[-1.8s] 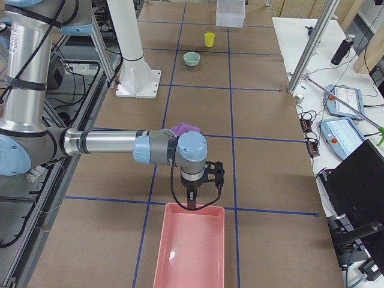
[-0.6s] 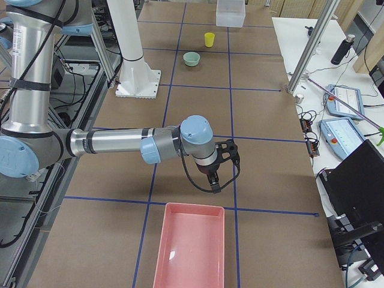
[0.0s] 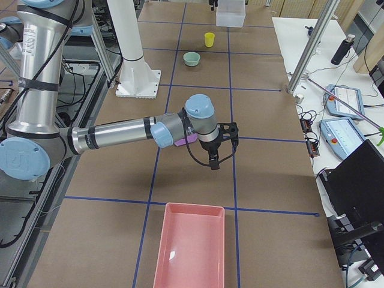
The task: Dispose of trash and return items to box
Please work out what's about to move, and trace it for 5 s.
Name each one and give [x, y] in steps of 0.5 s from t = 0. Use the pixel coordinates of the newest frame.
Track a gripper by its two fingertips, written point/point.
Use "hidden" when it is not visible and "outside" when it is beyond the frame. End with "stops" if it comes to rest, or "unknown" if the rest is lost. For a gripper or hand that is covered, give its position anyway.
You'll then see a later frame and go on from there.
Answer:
yellow cup: [209, 40] [209, 40] [209, 40] [209, 40] [212, 33] [218, 18] [227, 7] [230, 6] [229, 9] [228, 12] [228, 14]
robot's left gripper: [215, 8]/[211, 12] [210, 25]/[208, 30] [212, 32]/[211, 36] [211, 38]/[210, 40] [210, 35]/[210, 35] [217, 15]/[217, 15] [228, 2]/[227, 3] [230, 5]/[230, 5] [227, 12]/[227, 13] [229, 11]/[227, 14] outside/[230, 5]

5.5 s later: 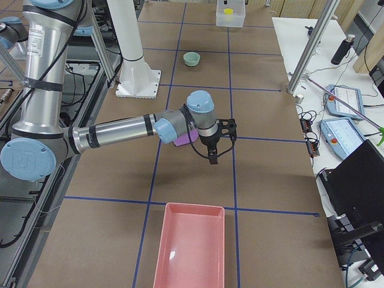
pale green bowl: [191, 59] [191, 59] [191, 59] [191, 59] [191, 59] [191, 59] [194, 58] [198, 55] [206, 48] [220, 27] [235, 7]
robot's left gripper: [225, 1]/[224, 6] [210, 22]/[210, 27] [197, 45]/[196, 51] [191, 54]/[190, 60] [192, 53]/[190, 59] [192, 55]/[191, 61] [192, 58]/[192, 61] [198, 52]/[198, 52] [207, 41]/[207, 41] [222, 15]/[222, 15] [233, 1]/[233, 1]

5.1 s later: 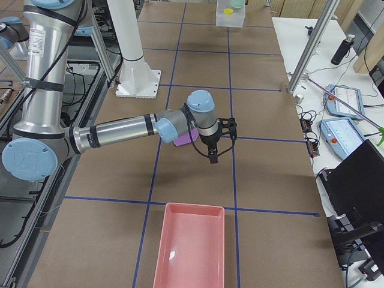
pale green bowl: [238, 2] [237, 8] [237, 13] [237, 17] [236, 19] stops
robot's left gripper: [235, 0]/[235, 0] [237, 2]/[237, 2] [237, 8]/[237, 8] [236, 12]/[236, 12] [237, 10]/[237, 13] [240, 1]/[238, 7] outside/[231, 3] outside/[215, 2] outside/[210, 1] stops
robot's right gripper: [214, 145]/[216, 162] [215, 144]/[217, 161] [216, 144]/[218, 161] [216, 144]/[218, 161] [216, 144]/[218, 161] [217, 139]/[219, 156] [212, 120]/[212, 136] [205, 113]/[204, 128] [196, 114]/[193, 126] [187, 120]/[185, 131] [183, 125]/[181, 132]

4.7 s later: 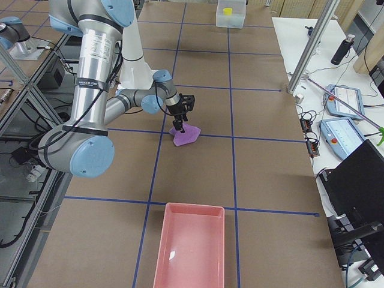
purple cloth: [185, 134] [186, 129] [188, 127] [194, 151] [201, 175] [199, 201] [191, 228] [185, 252] [189, 252] stops
robot's right gripper: [186, 122]/[183, 133] [182, 126]/[181, 129] [184, 118]/[184, 119] [193, 116]/[193, 117] [206, 156]/[206, 157] [206, 206]/[206, 206] [193, 235]/[194, 236] [183, 249]/[183, 250] [191, 238]/[192, 246] [211, 211]/[212, 229] [216, 192]/[218, 214]

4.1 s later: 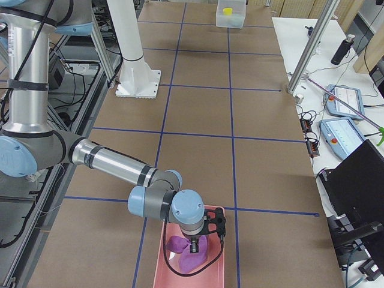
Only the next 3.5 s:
robot's right gripper: [195, 233]/[196, 241] [215, 202]/[217, 224] [214, 190]/[216, 212] [208, 191]/[209, 213] [209, 189]/[211, 211] [211, 188]/[213, 209] [211, 187]/[213, 209] [212, 183]/[215, 205]

